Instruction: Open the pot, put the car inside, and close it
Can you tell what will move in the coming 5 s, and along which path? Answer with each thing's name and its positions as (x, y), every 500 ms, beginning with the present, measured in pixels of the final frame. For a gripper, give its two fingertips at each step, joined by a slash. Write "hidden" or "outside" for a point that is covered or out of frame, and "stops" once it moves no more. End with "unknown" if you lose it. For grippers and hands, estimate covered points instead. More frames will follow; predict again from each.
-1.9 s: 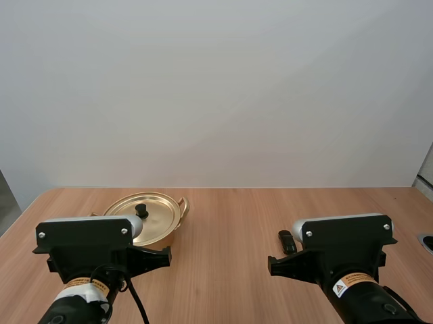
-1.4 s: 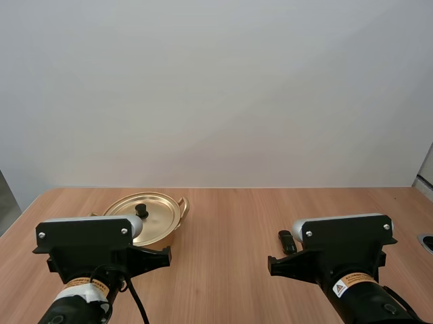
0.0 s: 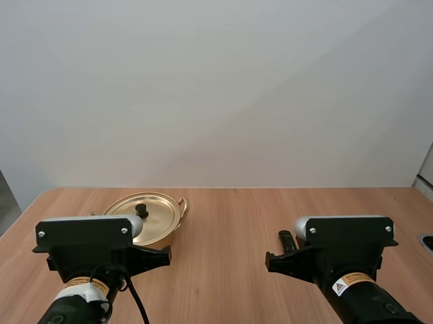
gold pot lid with black knob: (141, 219) (141, 219) (141, 219) (141, 219) (141, 219) (141, 219) (141, 219) (141, 219) (141, 219) (138, 219) (147, 97)
robot's left gripper: (129, 226)/(129, 226) (100, 135)/(100, 135) (64, 109)/(64, 109) (79, 116)/(79, 116) (97, 94)/(97, 94) (123, 156)/(130, 158) (122, 189)/(147, 196) (127, 200)/(150, 207) (130, 204)/(150, 210) (133, 202)/(144, 206) (134, 79)/(149, 82)
robot's right gripper: (302, 233)/(302, 233) (304, 229)/(304, 229) (334, 143)/(334, 143) (331, 143)/(331, 143) (316, 154)/(316, 154) (317, 159)/(317, 159) (316, 166)/(316, 166) (316, 169)/(316, 169) (319, 171)/(319, 171) (320, 171)/(320, 171) (316, 182)/(316, 182)

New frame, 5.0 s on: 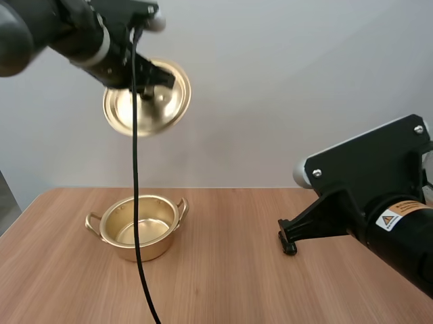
gold pot lid with black knob: (147, 97) (135, 36) (127, 24) (118, 12) (110, 0) (110, 0) hidden hidden hidden hidden hidden
small black toy car: (288, 242) (288, 242) (288, 242) (288, 242) (288, 242) (283, 233) (238, 179) (168, 169) (145, 209) (145, 229) (138, 235)
robot's left gripper: (134, 79)/(149, 82) (119, 17)/(138, 23) outside outside outside outside outside outside outside outside outside
robot's right gripper: (316, 182)/(316, 182) (302, 198)/(302, 198) (276, 194)/(303, 185) (271, 236)/(298, 226) (274, 241)/(300, 232) (279, 242)/(291, 237) (245, 180)/(257, 175) (156, 157)/(169, 149) (147, 217)/(155, 207) (139, 235)/(145, 223) (129, 233)/(145, 211)

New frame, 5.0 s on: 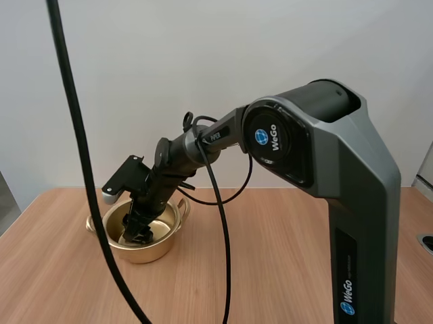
gold pot lid with black knob: hidden hidden (107, 0) (132, 113) (141, 178) (140, 211) (140, 218) stops
robot's left gripper: outside outside outside (132, 108)/(146, 112) (134, 181)/(146, 184) (134, 199)/(146, 202) (132, 208)/(151, 213) (135, 169)/(165, 175) (122, 165)/(158, 171) (113, 203)/(152, 210) (110, 197)/(150, 209)
robot's right gripper: (129, 233)/(145, 211) (135, 184)/(154, 161) (209, 102)/(238, 83) (283, 47)/(328, 24) (283, 47)/(328, 24) (283, 51)/(328, 28) (283, 52)/(327, 30) (274, 74)/(316, 56) (253, 113)/(291, 103) (265, 137)/(304, 126) (272, 145)/(313, 134)

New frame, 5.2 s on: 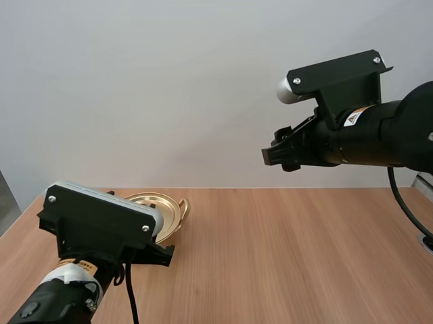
robot's left gripper: (112, 197)/(152, 209) (121, 224)/(158, 233) (121, 224)/(158, 234) (121, 224)/(158, 234) (121, 224)/(158, 234) (121, 224)/(158, 234) (122, 224)/(159, 234) (142, 227)/(160, 230) (145, 228)/(145, 228) (138, 232)/(138, 232) (131, 237)/(131, 237)
robot's right gripper: (274, 146)/(315, 134) (275, 145)/(315, 133) (293, 156)/(294, 156) (331, 111)/(331, 111) (321, 175)/(336, 174) (308, 223)/(308, 223) (309, 235)/(309, 235) stops

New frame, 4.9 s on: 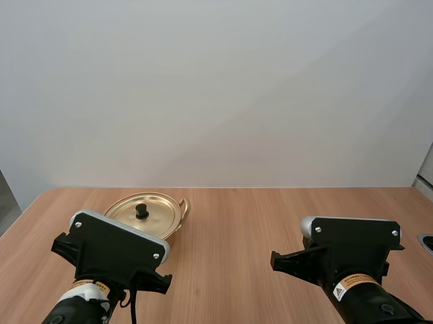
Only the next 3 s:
robot's left gripper: (133, 234)/(133, 234) (117, 232)/(118, 232) (122, 231)/(123, 231) (129, 230)/(129, 230) (134, 231)/(134, 231) stops

